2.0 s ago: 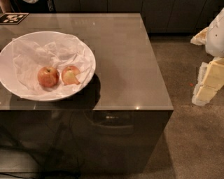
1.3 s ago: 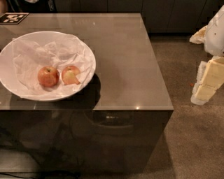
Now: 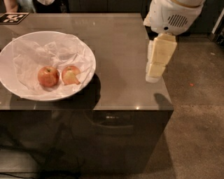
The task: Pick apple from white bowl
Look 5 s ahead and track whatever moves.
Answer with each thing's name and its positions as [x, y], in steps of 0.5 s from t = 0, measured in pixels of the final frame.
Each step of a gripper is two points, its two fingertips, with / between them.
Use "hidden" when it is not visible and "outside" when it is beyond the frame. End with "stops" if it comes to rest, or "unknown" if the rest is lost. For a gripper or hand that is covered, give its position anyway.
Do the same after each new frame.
robot gripper: [152, 80]/[144, 24] [137, 73]/[130, 17] [112, 71]/[107, 18] [89, 66]/[85, 16] [78, 64]/[75, 16] [74, 70]/[72, 26] [71, 76]/[70, 36] [67, 81]/[68, 41] [65, 84]/[65, 45] stops

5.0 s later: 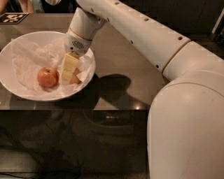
crumpled white paper: [52, 66] [52, 66] [52, 66] [52, 66] [52, 66] [52, 66] [52, 66] [52, 67] [51, 69] [53, 72] [53, 72]
robot gripper: [65, 83]/[66, 46] [58, 85]/[61, 47] [53, 87]/[55, 47] [49, 86]/[52, 46] [45, 82]/[48, 43] [49, 85]/[50, 45] [53, 87]/[52, 49] [54, 89]/[52, 52] [50, 90]/[50, 57] [49, 87]/[48, 69] [48, 86]/[48, 68]

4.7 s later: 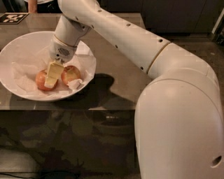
red apple: [47, 80] [46, 80] [46, 79] [46, 77] [47, 75] [57, 76] [60, 76] [60, 76] [60, 75] [59, 74] [58, 74]
red-yellow apple: [71, 76] [71, 76] [71, 76] [70, 76] [70, 76] [79, 74] [82, 73] stops
white bowl: [47, 66] [47, 66] [47, 66] [47, 66] [47, 66] [54, 66] [57, 65] stops
crumpled white paper: [53, 72] [53, 72] [52, 72] [52, 72] [52, 71] [61, 70] [64, 70] [64, 70] [63, 69] [63, 68] [62, 68]
robot gripper: [49, 86]/[48, 69] [48, 86]/[48, 68] [48, 85]/[47, 67] [48, 83]/[47, 66] [49, 81]/[48, 63] [57, 81]/[57, 65] [59, 81]/[59, 65] [59, 81]/[59, 65] [60, 83]/[59, 61] [60, 85]/[59, 55] [58, 88]/[57, 52]

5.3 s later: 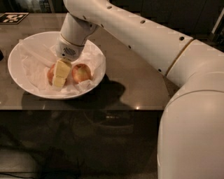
red apple: [57, 74] [57, 75] [57, 75] [56, 82] [56, 82] [57, 81] [59, 78] stops
robot gripper: [57, 89]/[56, 52] [52, 92]/[51, 54] [48, 92]/[48, 56] [47, 88]/[48, 71] [47, 88]/[48, 73] [48, 86]/[50, 72] [52, 80]/[53, 69] [56, 67]/[56, 63] [57, 65]/[57, 62] [57, 65]/[57, 62] [55, 69]/[56, 57]

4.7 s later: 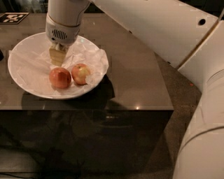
red apple: [60, 78] [59, 77] [60, 77] [60, 78] [60, 78] [60, 78] [60, 78] [60, 78] [60, 78] [59, 81] [58, 83]
robot gripper: [57, 65]/[57, 62] [55, 71]/[55, 55] [52, 76]/[54, 49] [50, 81]/[53, 45] [49, 83]/[54, 45] [49, 84]/[55, 46] [49, 84]/[55, 47] [49, 87]/[55, 51] [50, 91]/[57, 56] [52, 93]/[57, 66] [53, 92]/[57, 72]

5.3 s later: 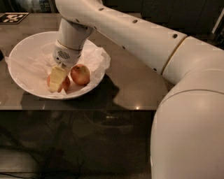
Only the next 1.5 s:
red apple: [58, 83] [56, 74] [50, 59] [44, 45]
robot gripper: [53, 92]/[57, 72] [51, 83]/[55, 64] [44, 70]/[50, 50] [38, 57]/[43, 36]

